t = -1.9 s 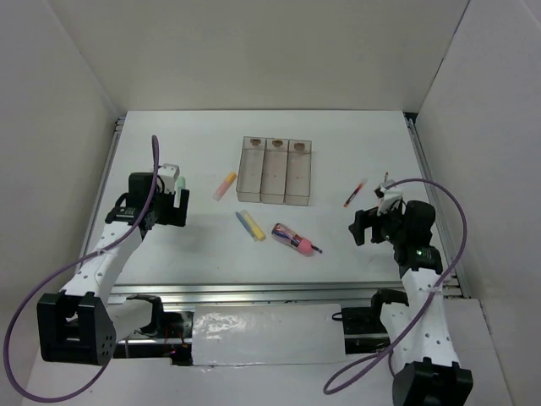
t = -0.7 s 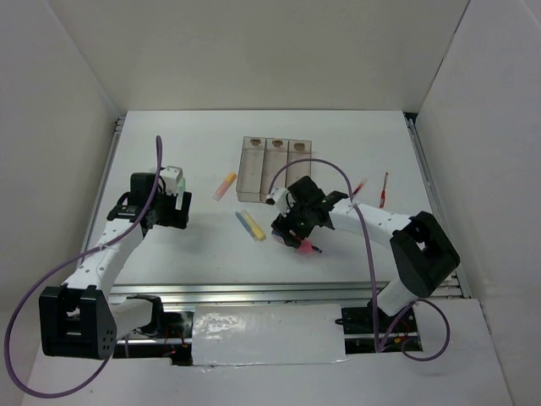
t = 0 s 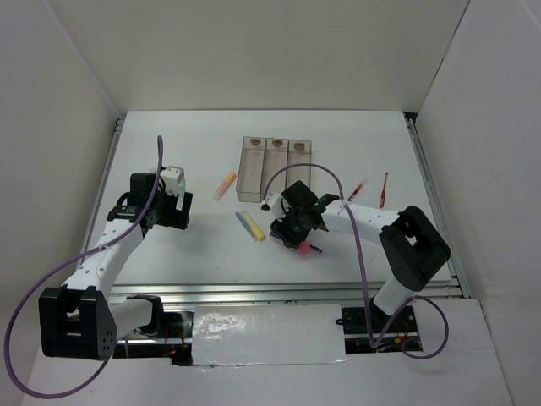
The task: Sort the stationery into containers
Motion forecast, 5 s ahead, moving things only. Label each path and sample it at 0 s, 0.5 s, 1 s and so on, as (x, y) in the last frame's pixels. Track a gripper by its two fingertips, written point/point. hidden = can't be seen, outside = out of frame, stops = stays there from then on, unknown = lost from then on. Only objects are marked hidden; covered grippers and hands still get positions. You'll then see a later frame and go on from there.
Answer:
pink-capped tube of pens: (291, 239) (287, 224) (298, 191) (304, 170) (302, 167) (302, 175) (302, 175) (302, 175) (302, 175) hidden hidden
orange highlighter: (225, 186) (225, 186) (225, 186) (225, 186) (225, 186) (225, 186) (225, 186) (225, 186) (222, 183) (227, 185) (237, 191)
robot's left gripper: (162, 212)/(188, 219) (162, 211)/(188, 218) (162, 211)/(188, 218) (159, 212)/(185, 217) (158, 209)/(185, 213) (161, 209)/(187, 215) (185, 194)/(201, 201) (203, 183)/(217, 188) (212, 185)/(224, 191) (211, 189)/(217, 192) (224, 185)/(227, 188)
robot's right gripper: (287, 245)/(293, 235) (283, 231)/(289, 221) (294, 183)/(304, 177) (298, 167)/(310, 168) (297, 164)/(309, 165) (291, 162)/(311, 165) (305, 147)/(323, 148) (310, 165)/(328, 163) (312, 168)/(329, 164) (297, 170)/(312, 155) (273, 181)/(280, 157)

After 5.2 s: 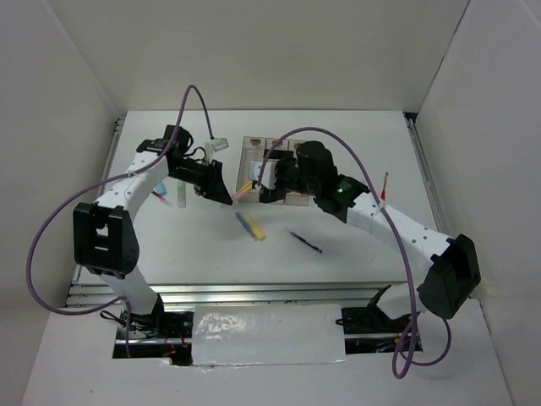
orange highlighter: (241, 193) hidden hidden hidden (282, 159) (280, 178) stops
green highlighter: (181, 192) (181, 192) (181, 192) (181, 192) hidden (181, 192) hidden hidden (213, 188) (224, 211) (227, 216)
robot's left gripper: (230, 201)/(232, 202) (232, 208)/(235, 209) (235, 204)/(238, 206) (181, 175)/(205, 181) (165, 193)/(191, 193) (166, 196)/(191, 196) (175, 202)/(195, 202) (193, 193)/(199, 193) (213, 195)/(218, 197) (221, 219)/(225, 220) (222, 218)/(226, 219)
robot's right gripper: (260, 184)/(263, 157) (250, 212)/(243, 188) (243, 204)/(242, 200) (271, 168)/(273, 164) (274, 160)/(278, 160) (272, 170)/(283, 170) (268, 160)/(282, 160) (282, 172)/(297, 156) (255, 198)/(256, 173) (233, 214)/(227, 194) (228, 213)/(227, 211)

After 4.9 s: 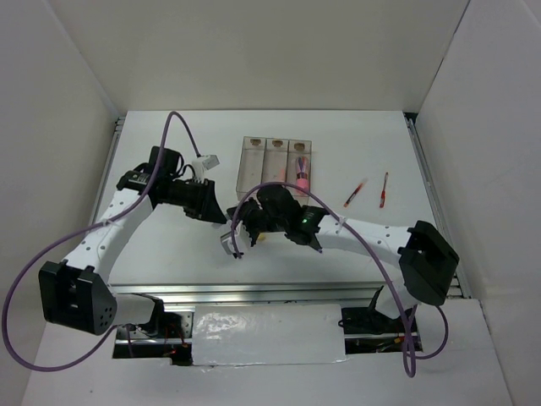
green highlighter: (227, 216) hidden (278, 162) (273, 170) (271, 175) (278, 176) (278, 176) (278, 176) (278, 176) (278, 176) (271, 176)
blue highlighter: hidden (157, 181) (157, 181) (157, 181) (157, 181) (159, 180) (167, 175) (205, 159) (257, 160) (274, 170) (279, 181)
robot's left gripper: (223, 219)/(227, 221) (187, 178)/(212, 185) (156, 169)/(185, 168) (149, 179)/(175, 175) (155, 173)/(173, 170) (152, 181)/(171, 177) (161, 180)/(169, 179) (196, 170)/(203, 169) (259, 157)/(266, 156) (275, 170)/(282, 170) (268, 158)/(282, 159)
robot's right gripper: (228, 214)/(228, 213) (247, 189)/(248, 185) (274, 158)/(277, 157) (279, 171)/(282, 171) (272, 169)/(283, 170) (264, 166)/(279, 167) (264, 159)/(280, 158) (295, 156)/(312, 153) (314, 183)/(331, 180) (317, 188)/(335, 186) (307, 193)/(321, 189)

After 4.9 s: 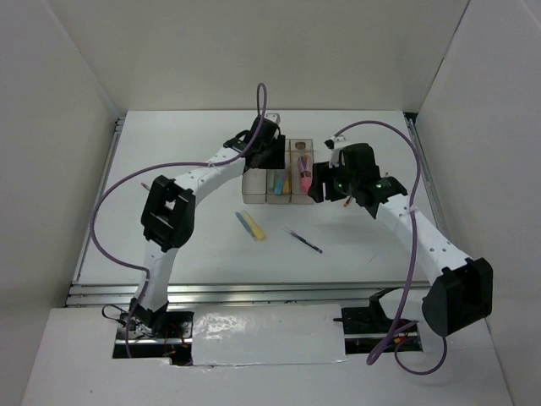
yellow highlighter: (253, 225) (253, 225) (253, 225) (256, 224) (258, 223) (258, 192) (274, 178) (282, 175) (284, 176) (283, 178) hidden
red pen with clear cap: (156, 194) (156, 194) (156, 194) (156, 194) (156, 194) (156, 194) (156, 194) (156, 194) (156, 194) (158, 190) (212, 157)
robot's left gripper: (269, 164)/(284, 164) (181, 123)/(202, 120) (159, 160)/(182, 153) (157, 160)/(179, 153) (155, 161)/(177, 152) (154, 161)/(176, 153) (143, 165)/(166, 156) (138, 190)/(157, 180) (146, 196)/(162, 188) (156, 194)/(157, 193) (212, 157)/(212, 157)
robot's right gripper: (309, 192)/(325, 188) (263, 211)/(269, 207) (249, 222)/(256, 217) (252, 226)/(260, 219) (254, 225)/(260, 221) (251, 196)/(256, 192) (273, 168)/(279, 166) (278, 171)/(284, 170) (279, 172)/(285, 171) (271, 175)/(283, 174) (276, 191)/(288, 188)

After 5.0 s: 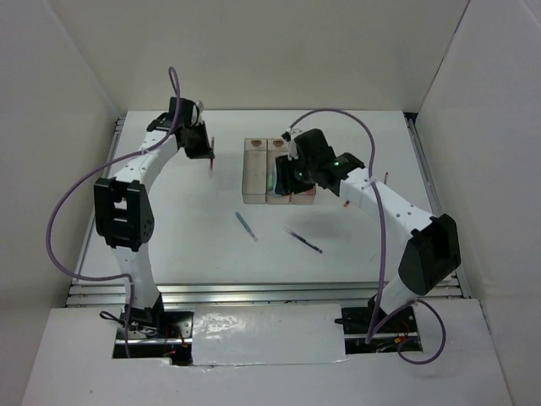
red pen with clear cap: (211, 156) (249, 161) (264, 176) (265, 177) (265, 177) (265, 177) (265, 177) (265, 177) hidden (265, 177) (265, 177)
light blue pen: (246, 226) (246, 226) (246, 226) (246, 226) (244, 224) (247, 174) (257, 169) (259, 179) hidden (260, 181) (260, 181)
robot's left gripper: (212, 157)/(212, 157) (251, 158)/(252, 158) (244, 155)/(255, 154) (181, 126)/(206, 122) (171, 141)/(197, 138) (171, 138)/(197, 134) (182, 146)/(207, 144) (199, 160)/(220, 162) (275, 208)/(277, 225) (293, 228)/(288, 244) (299, 231)/(295, 241)
robot's right gripper: (276, 191)/(288, 188) (285, 206)/(297, 204) (277, 211)/(289, 207) (242, 229)/(252, 222) (244, 224)/(244, 224) (244, 171)/(244, 171) (259, 167)/(259, 167) (253, 166)/(264, 166) (332, 137)/(345, 136) (365, 169)/(376, 170) (384, 180)/(395, 183)

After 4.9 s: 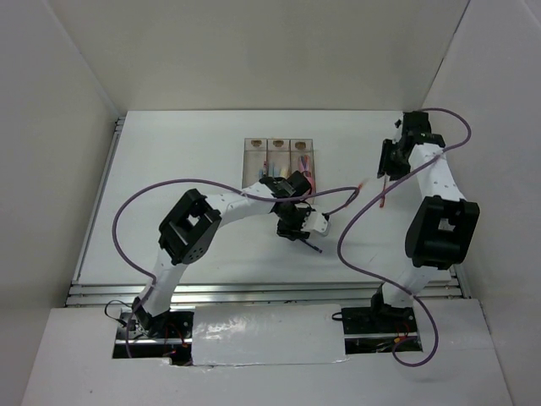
dark blue pen: (303, 240) (305, 239) (307, 236) (281, 174) (255, 142) (250, 159) (251, 174) stops
red gel pen: (384, 190) (384, 190) (384, 190) (384, 190) (383, 190) (380, 191) (374, 170) (335, 157) (279, 164) (257, 171) (257, 178)
robot's left gripper: (298, 230)/(294, 241) (300, 237)/(299, 240) (296, 242)/(295, 244) (288, 163)/(290, 165) (252, 152)/(254, 153) (248, 167)/(250, 167) (245, 171)/(253, 170) (235, 161)/(254, 159) (184, 164)/(207, 160) (181, 168)/(204, 164) (197, 169)/(218, 168)
robot's right gripper: (379, 177)/(390, 179) (386, 185)/(396, 188) (386, 185)/(394, 188) (387, 185)/(391, 187) (383, 183)/(389, 185) (381, 184)/(381, 184) (381, 159)/(381, 159) (341, 148)/(341, 148) (270, 149)/(270, 149) (256, 164)/(256, 164) (254, 156)/(263, 156)

